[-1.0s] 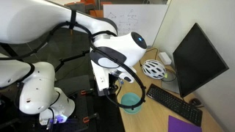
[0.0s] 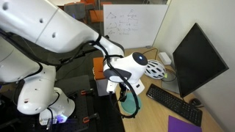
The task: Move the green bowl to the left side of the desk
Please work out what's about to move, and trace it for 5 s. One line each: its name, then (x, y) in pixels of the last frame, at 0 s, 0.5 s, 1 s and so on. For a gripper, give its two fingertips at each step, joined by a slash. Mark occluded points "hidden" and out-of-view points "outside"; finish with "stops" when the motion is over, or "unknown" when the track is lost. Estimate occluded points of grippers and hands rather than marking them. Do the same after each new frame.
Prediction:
green bowl: (131, 103) (131, 103) (131, 103) (131, 103) (134, 102) (137, 97) (139, 82) (135, 75) (132, 72) (130, 71) (129, 70)
gripper: (121, 99)/(122, 87) (121, 105)/(126, 95) (117, 104)/(125, 98) (118, 104)/(127, 102) (122, 104)/(126, 104) (127, 101)/(128, 101) (130, 87)/(131, 86) (129, 77)/(129, 77) (132, 77)/(132, 77) (132, 78)/(131, 75) (133, 76)/(131, 69)

